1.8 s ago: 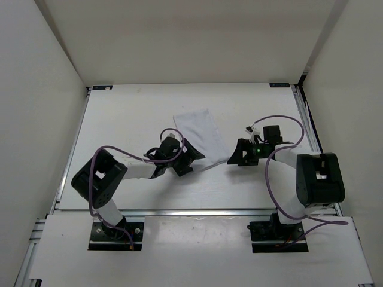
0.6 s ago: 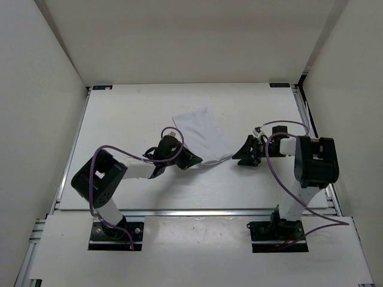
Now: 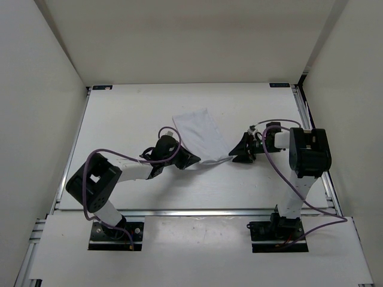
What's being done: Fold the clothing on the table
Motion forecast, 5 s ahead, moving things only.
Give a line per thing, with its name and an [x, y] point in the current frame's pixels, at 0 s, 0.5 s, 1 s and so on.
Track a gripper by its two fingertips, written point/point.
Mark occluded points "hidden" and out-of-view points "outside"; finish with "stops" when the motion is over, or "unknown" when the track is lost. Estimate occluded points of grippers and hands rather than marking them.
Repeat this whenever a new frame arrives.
white cloth: [202, 138] [200, 138] [202, 145] [204, 151] [206, 153] [205, 147] [207, 141] [209, 128] [206, 135] [211, 174] [212, 175]
robot's left gripper: [200, 159]/[200, 159] [199, 159]/[199, 159] [196, 161]/[196, 161] [190, 168]/[190, 168] [178, 169]/[178, 169] [181, 149]/[181, 149] [184, 136]/[184, 136] [188, 126]/[188, 126] [187, 142]/[187, 142] [167, 174]/[167, 174] [162, 181]/[162, 181]
robot's right gripper: [229, 154]/[233, 160] [225, 156]/[227, 158] [230, 160]/[230, 160] [234, 160]/[234, 160] [228, 158]/[228, 158] [227, 144]/[227, 144] [229, 135]/[229, 135] [232, 124]/[232, 124] [234, 141]/[234, 141] [239, 180]/[239, 180] [242, 180]/[242, 180]

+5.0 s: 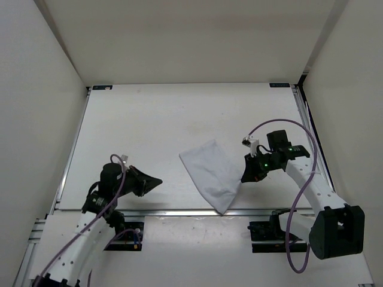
white cloth: [212, 175] [216, 178] [216, 178] [216, 178] [216, 178] [216, 178] [216, 178] [203, 167] stops
robot's left gripper: [162, 181]/[162, 181] [177, 173]/[192, 166] [196, 165]/[196, 165] [194, 159]/[194, 159] [189, 144]/[189, 144] [195, 144]/[195, 144] [194, 173]/[194, 173] [183, 155]/[183, 155] [177, 152]/[191, 150] [174, 199]/[183, 194] [177, 196]/[186, 190]
robot's right gripper: [242, 180]/[242, 180] [242, 178]/[256, 171] [246, 169]/[259, 165] [247, 168]/[260, 163] [249, 167]/[263, 161] [248, 167]/[263, 162] [249, 168]/[264, 162] [248, 169]/[264, 162] [243, 169]/[257, 166] [237, 168]/[247, 171] [237, 169]/[247, 174]

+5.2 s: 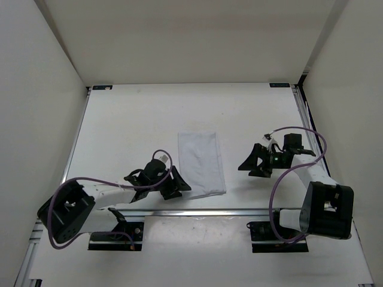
white cloth: [201, 166] [202, 164] [202, 161] [202, 158] [202, 156] [202, 156] [202, 156] [202, 157] [203, 159] [203, 163] [199, 170]
robot's left gripper: [181, 194]/[190, 188] [189, 189]/[189, 189] [198, 171]/[198, 171] [198, 166]/[198, 166] [198, 164]/[198, 164] [198, 165]/[198, 165] [198, 168]/[198, 168] [197, 168]/[197, 168] [196, 170]/[196, 170] [188, 181]/[188, 181] [180, 187]/[180, 187]
robot's right gripper: [238, 168]/[248, 173] [239, 168]/[249, 174] [233, 165]/[233, 180] [229, 176]/[230, 194] [227, 168]/[229, 186] [224, 177]/[235, 188] [222, 176]/[229, 190] [223, 168]/[227, 182] [225, 180]/[225, 180] [228, 178]/[228, 178] [226, 176]/[226, 176]

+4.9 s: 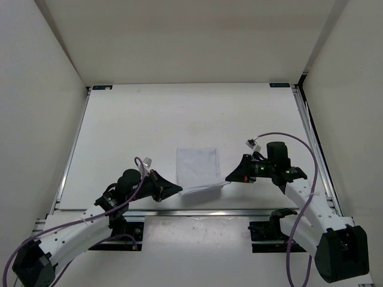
white cloth: [199, 170] [200, 164] [198, 165] [197, 174] [200, 173] [200, 173] [200, 173] [200, 174] [203, 171] [207, 167] [207, 165]
robot's left gripper: [181, 188]/[181, 188] [181, 168]/[181, 168] [178, 173]/[178, 173] [173, 179]/[173, 179] [177, 169]/[177, 169] [178, 165]/[178, 165] [178, 163]/[178, 163] [178, 164]/[178, 164] [164, 170]/[174, 156] [173, 152]/[188, 145] [171, 165]/[188, 167]
robot's right gripper: [227, 178]/[227, 178] [228, 163]/[228, 163] [227, 164]/[227, 164] [224, 170]/[224, 170] [226, 165]/[226, 165] [226, 159]/[226, 159] [224, 156]/[224, 156] [223, 157]/[223, 157] [227, 154]/[237, 153] [230, 139]/[242, 138] [226, 145]/[235, 142]

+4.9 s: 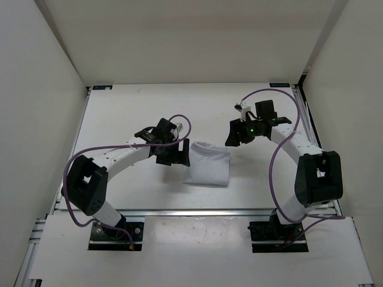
robot's left gripper: [172, 164]/[189, 165] [177, 159]/[194, 161] [187, 157]/[202, 158] [187, 165]/[202, 164] [186, 169]/[200, 168] [179, 154]/[194, 153] [173, 146]/[190, 147] [158, 134]/[175, 131] [159, 139]/[177, 137] [165, 138]/[165, 138] [183, 161]/[191, 161]
robot's right gripper: [226, 144]/[234, 140] [230, 150]/[239, 146] [236, 149]/[245, 146] [238, 149]/[247, 146] [239, 149]/[248, 146] [239, 149]/[248, 146] [239, 149]/[248, 146] [240, 152]/[250, 148] [239, 156]/[250, 151] stops

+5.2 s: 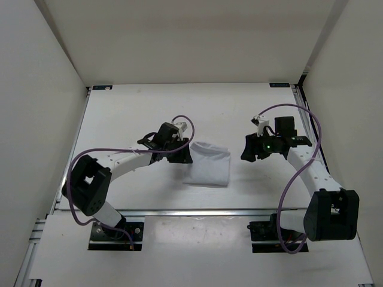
white cloth: [207, 165] [207, 165] [207, 165] [207, 165] [204, 168] [199, 172] [195, 175] [193, 178] stops
robot's left gripper: [185, 161]/[192, 161] [190, 161]/[196, 161] [187, 160]/[195, 160] [188, 162]/[198, 162] [197, 166]/[197, 166] [194, 170]/[194, 170] [187, 175]/[187, 175] [166, 173]/[180, 170] [162, 168]/[177, 163] [164, 161]/[179, 157] [171, 161]/[184, 157]
robot's right gripper: [241, 157]/[251, 153] [249, 155]/[249, 155] [247, 156]/[253, 154] [247, 155]/[253, 153] [248, 156]/[254, 154] [247, 156]/[253, 154] [237, 161]/[249, 156] [225, 167]/[236, 162] [214, 166]/[222, 162] [208, 164]/[214, 163] [208, 165]/[211, 164]

